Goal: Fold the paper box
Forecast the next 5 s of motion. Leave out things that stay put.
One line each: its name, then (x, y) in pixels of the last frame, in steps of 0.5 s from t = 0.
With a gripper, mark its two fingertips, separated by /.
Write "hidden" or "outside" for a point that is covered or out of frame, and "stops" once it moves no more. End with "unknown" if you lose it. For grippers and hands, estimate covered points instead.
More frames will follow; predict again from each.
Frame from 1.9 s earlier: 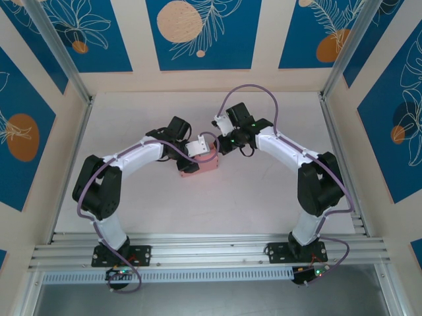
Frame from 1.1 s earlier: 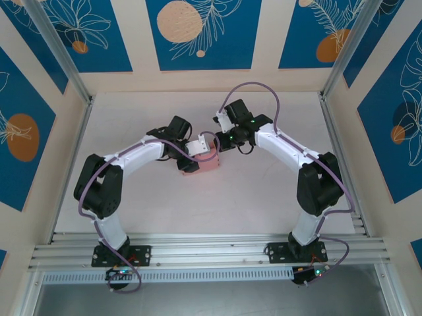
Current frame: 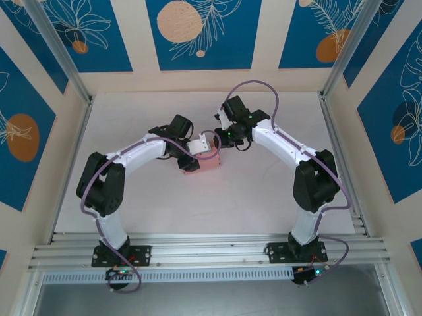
robot's left gripper: (194, 156)/(197, 166) (194, 155)/(197, 165) (194, 155)/(197, 165) (194, 155)/(197, 165) (194, 155)/(197, 165) (194, 155)/(198, 165) (194, 154)/(198, 164) (194, 154)/(198, 164) (191, 145)/(199, 162) (182, 138)/(191, 150) (169, 135)/(180, 144)
robot's right gripper: (216, 144)/(217, 144) (216, 145)/(216, 145) (217, 146)/(218, 146) (217, 146)/(218, 146) (217, 147)/(217, 147) (218, 146)/(218, 146) (219, 146)/(220, 146) (219, 146)/(220, 146) (223, 146)/(223, 146) (223, 151)/(224, 151) (219, 149)/(220, 149)

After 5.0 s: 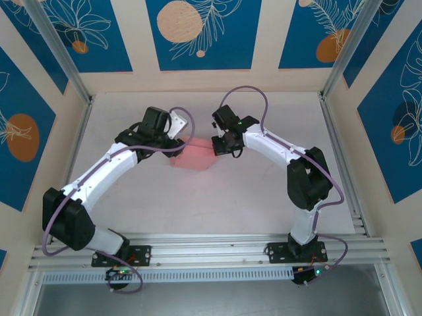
pink paper box: (194, 153) (191, 155) (189, 152) (188, 150) (187, 149) (186, 149) (186, 148) (186, 149) (186, 150) (184, 151) (182, 154)
robot's left gripper: (169, 135)/(180, 144) (163, 139)/(171, 144) (160, 143)/(167, 148) (157, 135)/(166, 142) (162, 131)/(169, 136) (165, 136)/(166, 137) (166, 137)/(167, 138) (168, 141)/(168, 141) (168, 141)/(168, 141) (167, 141)/(167, 141) (164, 147)/(164, 147)
robot's right gripper: (220, 150)/(220, 149) (215, 148)/(215, 148) (211, 147)/(211, 147) (209, 146)/(209, 146) (209, 145)/(209, 145) (208, 145)/(208, 145) (208, 145)/(208, 145) (207, 144)/(208, 144) (206, 145)/(207, 145) (203, 146)/(203, 146) (202, 145)/(202, 145)

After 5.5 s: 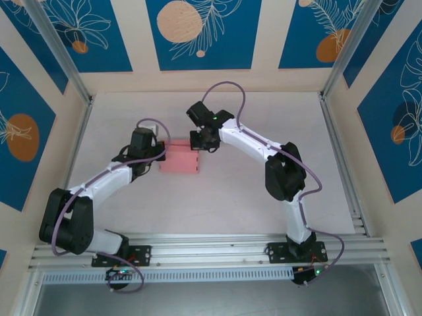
pink paper box: (179, 157) (178, 159) (185, 153) (190, 148) (190, 151) (191, 153) (192, 154) (191, 153) (192, 153) stops
robot's left gripper: (161, 146)/(161, 146) (160, 148)/(160, 148) (166, 143)/(166, 143) (174, 133)/(174, 133) (172, 143)/(172, 143) (172, 145)/(172, 145) (173, 145)/(173, 145) (174, 145)/(174, 145) (174, 145)/(174, 145) (174, 145)/(174, 145) (170, 145)/(176, 146)
robot's right gripper: (198, 147)/(199, 147) (197, 151)/(197, 151) (202, 148)/(203, 148) (210, 142)/(210, 142) (209, 146)/(209, 146) (209, 148)/(210, 148) (209, 151)/(216, 150) (200, 151)/(216, 148) (200, 131)/(217, 130) (203, 142)/(220, 142) (204, 146)/(220, 146)

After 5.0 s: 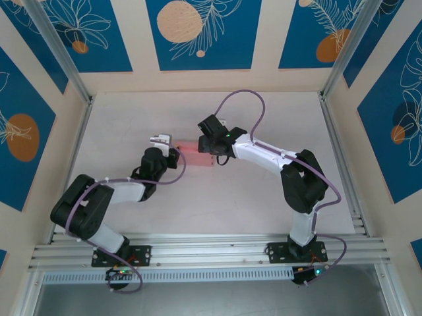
pink paper box: (195, 153) (197, 157) (199, 160) stops
robot's left gripper: (170, 145)/(176, 146) (166, 155)/(181, 157) (172, 164)/(191, 165) (168, 161)/(184, 156) (174, 166)/(184, 162) (181, 162)/(183, 160) (183, 162)/(186, 161) (183, 163)/(187, 162) (184, 163)/(188, 162) (186, 168)/(193, 167) (174, 171)/(189, 169)
robot's right gripper: (205, 145)/(220, 146) (206, 145)/(219, 146) (206, 144)/(219, 145) (206, 144)/(219, 145) (206, 145)/(218, 146) (210, 143)/(217, 144) (213, 146)/(219, 148) (210, 150)/(225, 156) (201, 148)/(218, 158) (203, 152)/(213, 160) (205, 155)/(216, 166)

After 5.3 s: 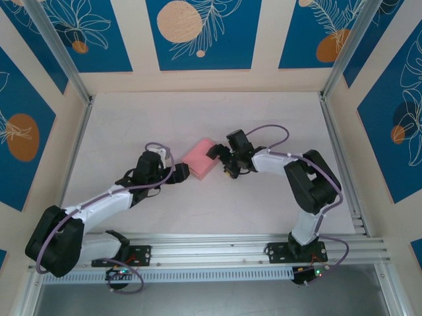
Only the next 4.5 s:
robot's left gripper: (170, 170)/(186, 168) (181, 175)/(193, 171) (187, 171)/(200, 166) (184, 154)/(197, 148) (142, 146)/(162, 141) (115, 161)/(139, 161) (125, 156)/(147, 157) (128, 150)/(151, 153) stops
robot's right gripper: (210, 156)/(225, 169) (212, 142)/(229, 150) (209, 143)/(225, 149) (213, 152)/(229, 161) (243, 140)/(265, 149) (268, 149)/(292, 154) (275, 146)/(298, 149) (266, 147)/(288, 146) stops

